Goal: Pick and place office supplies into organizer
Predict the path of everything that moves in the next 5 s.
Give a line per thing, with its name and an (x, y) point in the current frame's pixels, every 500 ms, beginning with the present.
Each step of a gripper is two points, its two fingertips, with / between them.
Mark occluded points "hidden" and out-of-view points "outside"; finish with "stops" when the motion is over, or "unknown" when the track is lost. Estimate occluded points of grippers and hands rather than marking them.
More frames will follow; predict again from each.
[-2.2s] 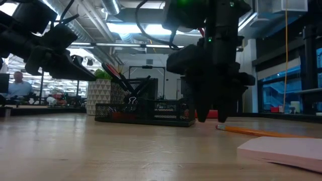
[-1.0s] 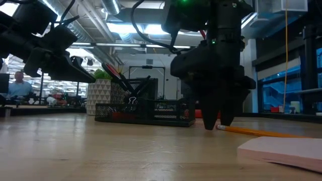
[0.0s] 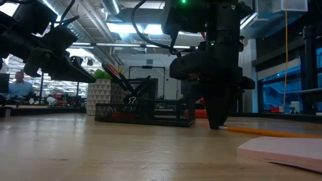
yellow pencil: (270, 133) (271, 133) (271, 133) (271, 133) (271, 133) (271, 131) (270, 130) (269, 121) (252, 85) (178, 52) (145, 49)
robot's right gripper: (215, 132)/(217, 132) (217, 133)/(219, 133) (216, 133)/(221, 133) (222, 134)/(228, 134) (225, 134)/(226, 134) (219, 130)/(219, 130) (211, 124)/(212, 124) (214, 119)/(215, 119) (199, 67)/(199, 67) (148, 7)/(148, 8) (144, 15)/(144, 15)

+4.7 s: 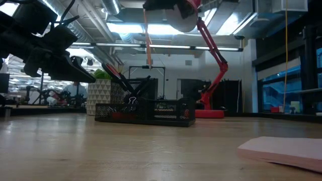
yellow pencil: (148, 39) (144, 55) (139, 72) (137, 81) stops
robot's right gripper: (145, 5)/(145, 5) (138, 19)/(139, 20) (131, 43)/(131, 43) (127, 56)/(127, 56) (127, 56)/(127, 56) (125, 55)/(128, 56) (122, 53)/(129, 57) (123, 18)/(130, 26) outside outside (315, 40)/(310, 79)

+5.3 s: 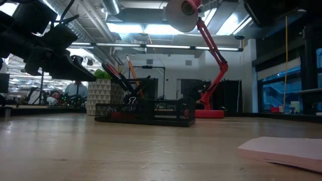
pink sticky note pad: (292, 152) (294, 153) (296, 153) (298, 153) (267, 147) (207, 137) (162, 134) (136, 134) (119, 134) (108, 134) (105, 133)
robot's left gripper: (96, 80)/(93, 80) (96, 80)/(93, 80) (96, 80)/(93, 80) (96, 80)/(93, 81) (95, 80)/(92, 81) (72, 69)/(63, 74) (55, 58)/(46, 67) (55, 77)/(48, 87) (65, 91)/(54, 108) (77, 110)/(63, 129) (82, 116)/(67, 134)
robot's right gripper: outside outside outside outside outside (241, 151)/(241, 151) (197, 143)/(197, 143) (170, 152)/(170, 152) (158, 149)/(158, 149) (144, 141)/(144, 141) (139, 139)/(139, 139)

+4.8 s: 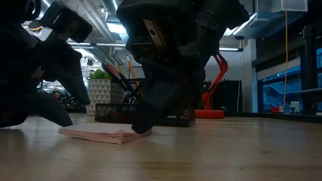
pink sticky note pad: (105, 133) (105, 133) (102, 133) (109, 127) (108, 121) (103, 119) (103, 116) (106, 111) (119, 105) (152, 69) (168, 77)
robot's left gripper: (85, 110)/(70, 129) (77, 127)/(61, 145) (80, 127)/(62, 146) (96, 116)/(80, 135) (106, 101)/(91, 121) (108, 99)/(97, 115) (97, 108)/(97, 109) (103, 106)/(102, 107) (111, 100)/(110, 101) (142, 66)/(142, 67) (162, 71)/(162, 72)
robot's right gripper: (139, 139)/(139, 139) (138, 139)/(138, 139) (133, 136)/(133, 136) (134, 136)/(134, 136) (128, 133)/(128, 133) (129, 133)/(129, 133) (123, 130)/(125, 131) (135, 130)/(140, 135) (168, 99)/(171, 101) (210, 113)/(211, 111) (269, 104)/(269, 100)

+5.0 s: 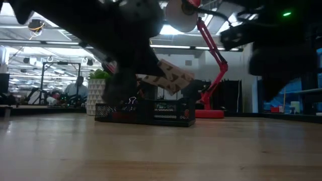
pink sticky note pad: (168, 77) (174, 73) (172, 83) (168, 96) (168, 106) (166, 111) (164, 115) stops
robot's left gripper: (162, 71)/(162, 72) (167, 67)/(167, 68) (165, 72)/(165, 72) (168, 99)/(168, 99) (167, 106)/(167, 109) (165, 113)/(165, 121) (161, 108)/(158, 119) (158, 86)/(154, 93) (149, 16)/(145, 12) outside (94, 28)/(87, 22)
robot's right gripper: (269, 104)/(269, 100) (296, 96)/(296, 92) (307, 96)/(306, 91) (308, 95)/(307, 91) (308, 96)/(307, 91) (310, 96)/(309, 91) (313, 97)/(311, 92) (318, 99)/(316, 94) (288, 104)/(285, 100) (183, 41)/(185, 43) (147, 78)/(149, 78)

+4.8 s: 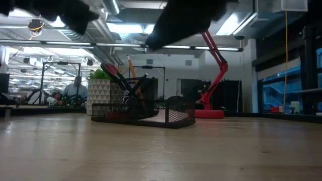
yellow pencil: (136, 81) (134, 82) (132, 82) (131, 83) stops
robot's left gripper: (98, 15)/(90, 7) (94, 34)/(87, 28) (94, 33)/(87, 28) (96, 35)/(90, 30) (95, 34)/(90, 29) (106, 34)/(106, 31) (97, 33)/(98, 31) (84, 34)/(86, 32) (87, 44)/(89, 42) (89, 54)/(91, 52) (89, 55)/(91, 53)
robot's right gripper: (147, 44)/(150, 46) (159, 104)/(161, 103) (166, 112)/(168, 110) (175, 119)/(177, 116) (195, 70)/(196, 69) (221, 62)/(222, 63) (237, 54)/(238, 55) (249, 51)/(250, 53) (257, 53)/(257, 55) (259, 59)/(259, 60) (256, 55)/(256, 57)

